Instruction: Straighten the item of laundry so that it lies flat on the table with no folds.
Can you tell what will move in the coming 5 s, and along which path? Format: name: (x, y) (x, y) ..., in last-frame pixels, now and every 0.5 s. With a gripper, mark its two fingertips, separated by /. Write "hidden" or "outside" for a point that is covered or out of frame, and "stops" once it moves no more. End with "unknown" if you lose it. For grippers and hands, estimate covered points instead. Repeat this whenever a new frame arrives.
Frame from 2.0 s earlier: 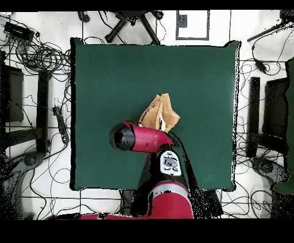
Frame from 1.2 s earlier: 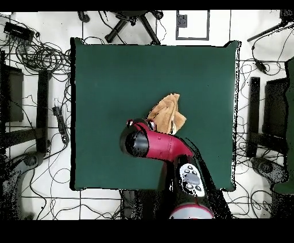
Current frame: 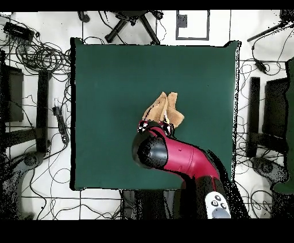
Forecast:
gripper: (152, 120)/(162, 122) (152, 122)/(162, 123) (151, 125)/(161, 126) (155, 127)/(164, 128) (157, 127)/(166, 128) (157, 125)/(166, 126) (155, 128)/(163, 129) (157, 129)/(157, 129) (159, 129)/(159, 129) (164, 126)/(164, 126) (171, 124)/(171, 124)

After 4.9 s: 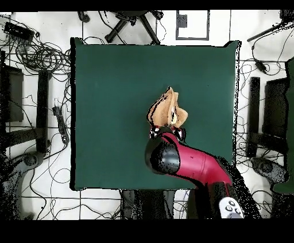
tan towel: (167, 113) (168, 112) (164, 112) (164, 113) (171, 114) (175, 117) (174, 119) (171, 121) (172, 123) (173, 128) (173, 132)
gripper: (168, 125)/(168, 125) (171, 124)/(171, 124) (163, 125)/(163, 125) (166, 127)/(166, 127) (177, 128)/(177, 128) (180, 132)/(180, 132) (176, 133)/(176, 133) (171, 136)/(171, 136) (174, 138)/(174, 138) (173, 143)/(173, 143) (172, 147)/(172, 147)

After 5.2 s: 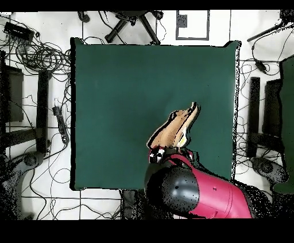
tan towel: (173, 133) (182, 136) (189, 141) (184, 142) (182, 143) (179, 143) (173, 141) (169, 136) (162, 132) (156, 130) (153, 129)
gripper: (172, 147)/(172, 147) (182, 148)/(182, 148) (193, 151)/(193, 151) (192, 154)/(192, 154) (191, 155)/(191, 155) (187, 155)/(187, 155) (175, 152)/(175, 152) (168, 136)/(168, 136) (157, 125)/(157, 125) (143, 117)/(143, 117) (136, 115)/(136, 115)

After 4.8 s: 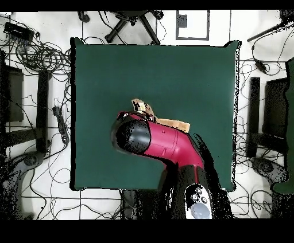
tan towel: (154, 129) (150, 128) (143, 128) (138, 127) (139, 125) (141, 121) (138, 114) stops
gripper: (137, 115)/(137, 115) (126, 116)/(126, 116) (116, 120)/(116, 120) (111, 119)/(111, 119) (112, 113)/(112, 113) (122, 107)/(122, 107) (124, 103)/(134, 107) (123, 104)/(134, 108) (135, 106)/(146, 111) (151, 100)/(161, 105) (158, 104)/(167, 109)

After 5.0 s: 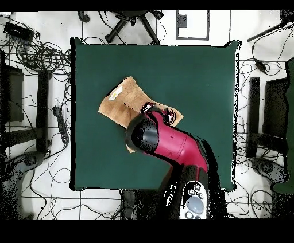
gripper: (158, 104)/(167, 109) (149, 110)/(158, 114) (140, 113)/(149, 116) (135, 118)/(144, 121) (136, 122)/(144, 125) (126, 120)/(134, 123) (116, 118)/(124, 121) (119, 119)/(127, 123) (131, 125)/(139, 129) (130, 128)/(138, 131) (130, 132)/(137, 136)

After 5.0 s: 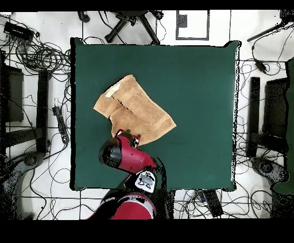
gripper: (130, 131)/(137, 135) (128, 144)/(135, 148) (125, 149)/(132, 153) (125, 149)/(132, 153) (125, 149)/(132, 153) (128, 147)/(135, 151) (135, 141)/(142, 146) (136, 133)/(143, 138) (133, 130)/(141, 135) stops

